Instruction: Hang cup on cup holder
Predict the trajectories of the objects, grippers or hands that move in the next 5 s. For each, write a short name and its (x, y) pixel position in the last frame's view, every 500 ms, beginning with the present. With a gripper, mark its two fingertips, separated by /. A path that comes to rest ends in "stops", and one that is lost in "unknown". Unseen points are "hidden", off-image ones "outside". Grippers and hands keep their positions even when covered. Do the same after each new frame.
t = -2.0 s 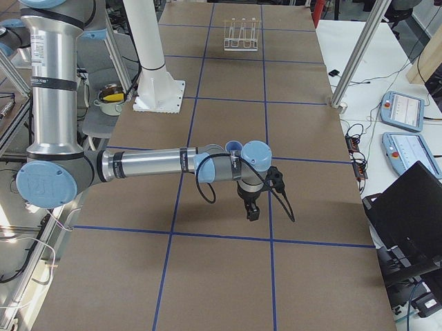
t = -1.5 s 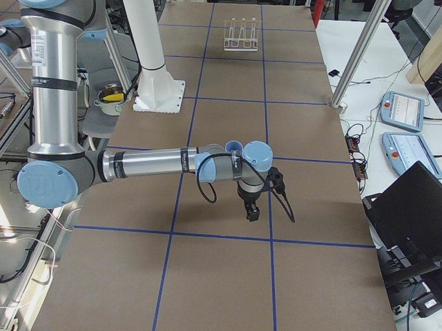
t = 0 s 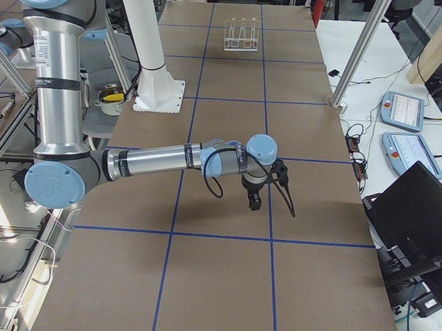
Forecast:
light blue cup: (233, 152) (233, 152) (233, 152) (233, 152) (233, 152) (234, 152) (235, 143) (246, 123) (251, 108) hidden hidden
robot's left gripper: outside/(249, 1) outside/(249, 1) outside/(249, 0) outside/(249, 0) outside/(249, 0) outside/(249, 0) outside/(249, 0) outside/(250, 2) (255, 8)/(253, 12) (256, 24)/(255, 25) (248, 38)/(249, 36)
robot's right gripper: (246, 183)/(252, 205) (243, 162)/(245, 182) (236, 146)/(238, 164) (233, 149)/(235, 166) (231, 152)/(233, 168) (232, 155)/(233, 161) (236, 147)/(236, 148) (244, 128)/(244, 129) (248, 108)/(248, 109) (241, 92)/(241, 93) (234, 80)/(234, 81)

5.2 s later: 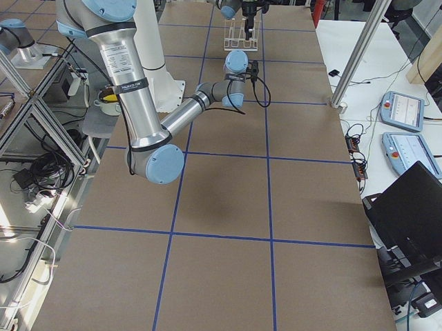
light blue cup: hidden hidden (235, 44) (231, 39) (226, 34) (224, 31) (225, 29) stops
robot's left gripper: (246, 41)/(248, 39) (243, 45)/(247, 37) (238, 44)/(244, 31) (234, 37)/(242, 24) (232, 33)/(242, 18) (229, 32)/(239, 18) (226, 32)/(237, 18) (224, 33)/(234, 19) (222, 33)/(232, 19) stops
robot's right gripper: (231, 76)/(231, 77) (230, 65)/(230, 66) (234, 53)/(234, 54) (232, 45)/(232, 46) (222, 42)/(221, 43) (222, 39)/(221, 40) (224, 37)/(223, 38) (223, 36)/(223, 37) (223, 36)/(223, 37) (224, 34)/(222, 37) (227, 33)/(221, 48)

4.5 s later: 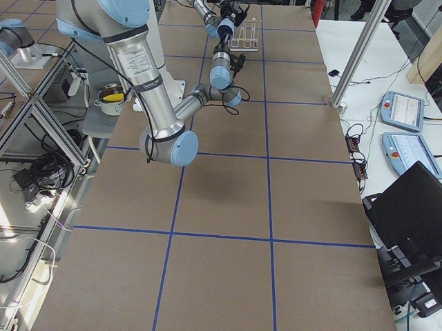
light blue cup: (226, 28) (226, 27) (241, 19) (259, 14) (267, 14) (268, 10) (265, 9) (260, 10) (255, 10) (256, 14) (257, 19)
robot's left gripper: (222, 33)/(231, 22) (222, 31)/(230, 21) (236, 23)/(244, 11) (256, 17)/(261, 6) (269, 12)/(271, 6) (271, 4)/(272, 3) (262, 5)/(263, 7) (255, 5)/(255, 9) (255, 1)/(254, 7) (259, 7)/(258, 13) (258, 13)/(257, 19)
robot's right gripper: (224, 34)/(222, 37) (227, 33)/(221, 48) (237, 47)/(233, 64) (255, 79)/(256, 98) (271, 112)/(276, 132) (281, 143)/(289, 162) (285, 167)/(295, 185) (285, 173)/(295, 192) (273, 173)/(282, 192) (268, 172)/(277, 192) (268, 171)/(277, 190)

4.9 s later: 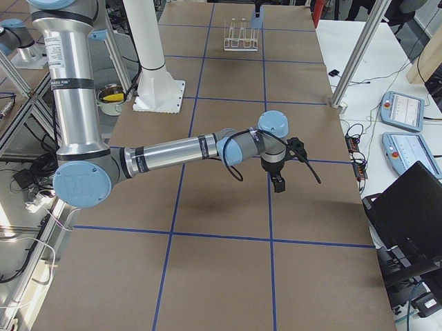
light blue cup: (257, 19) (256, 23) (255, 27) (255, 29) (254, 33) (253, 37) stops
robot's left gripper: (258, 12)/(257, 18) (256, 17)/(255, 23) (256, 20)/(255, 26) (256, 23)/(255, 29) (256, 22)/(255, 30) (257, 15)/(254, 22) outside/(256, 3) stops
robot's right gripper: (268, 171)/(277, 190) (267, 170)/(276, 189) (267, 169)/(276, 189) (267, 169)/(275, 189) (267, 169)/(276, 188) (267, 167)/(276, 186) (267, 163)/(275, 182) (266, 163)/(274, 181) (260, 168)/(268, 187) (253, 183)/(261, 204) (245, 195)/(251, 217)

